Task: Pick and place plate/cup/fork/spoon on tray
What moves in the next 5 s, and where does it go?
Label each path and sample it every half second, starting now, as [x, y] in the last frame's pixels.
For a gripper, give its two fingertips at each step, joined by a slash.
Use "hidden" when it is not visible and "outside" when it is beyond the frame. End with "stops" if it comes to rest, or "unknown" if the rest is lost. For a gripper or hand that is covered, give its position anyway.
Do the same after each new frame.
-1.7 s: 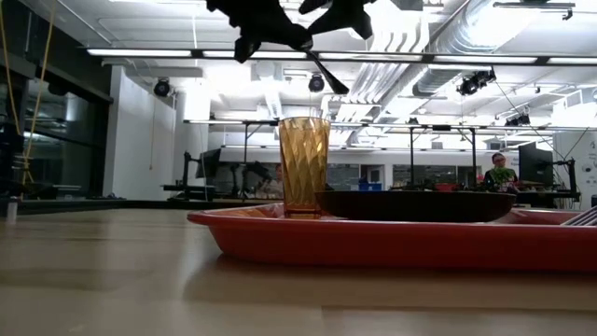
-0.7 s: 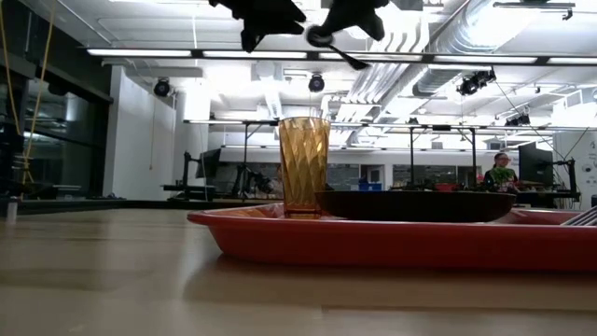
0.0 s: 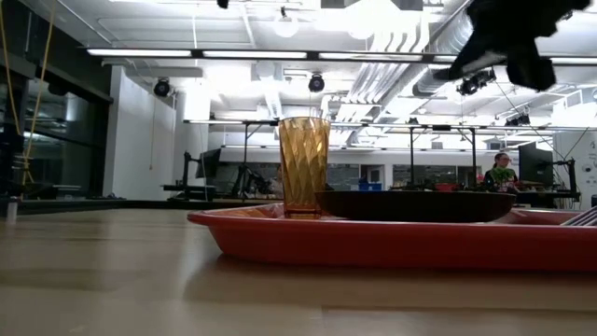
metal spoon: [466, 67] [438, 27] hidden hidden [339, 1] [331, 2] [331, 3] [312, 19] [317, 14] [320, 12] [321, 11]
robot's left gripper: outside [309, 15]/outside [309, 21]/outside [315, 6]/outside [312, 6]/outside [310, 1]/outside [311, 3]/[311, 2] [300, 16]/[300, 16] [283, 14]/[283, 14] [284, 9]/[284, 9] [284, 10]/[284, 8]
robot's right gripper: [453, 74]/[453, 74] [421, 44]/[421, 44] outside outside outside [366, 2]/[366, 2] [367, 2]/[367, 2] outside/[395, 3] outside/[392, 21] outside/[368, 31] [363, 15]/[364, 17]

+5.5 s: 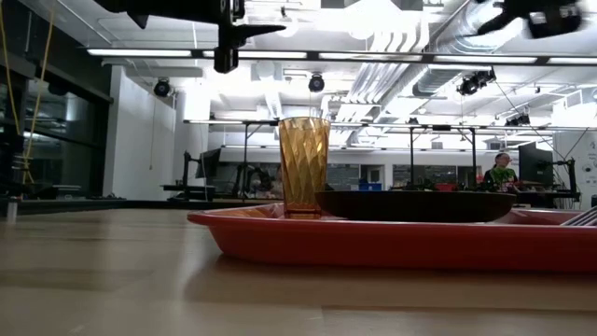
metal spoon: [476, 34] [532, 91] [499, 189] hidden hidden hidden hidden hidden hidden hidden hidden
robot's left gripper: [285, 26]/outside [286, 25]/outside [286, 25]/outside [286, 25]/outside [286, 25]/outside [286, 20]/outside outside outside outside outside [135, 19]/[135, 19]
robot's right gripper: [502, 26]/[502, 26] outside outside outside outside [568, 110]/outside outside/[426, 2] outside outside outside outside

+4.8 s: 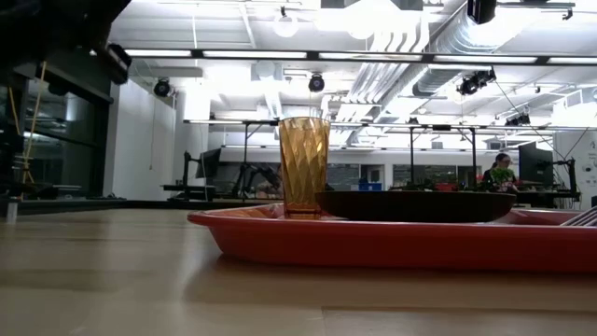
robot's left gripper: outside [142, 52]/[142, 52] stops
robot's right gripper: outside outside outside outside outside [494, 41]/[494, 41] [474, 90]/[474, 90] stops

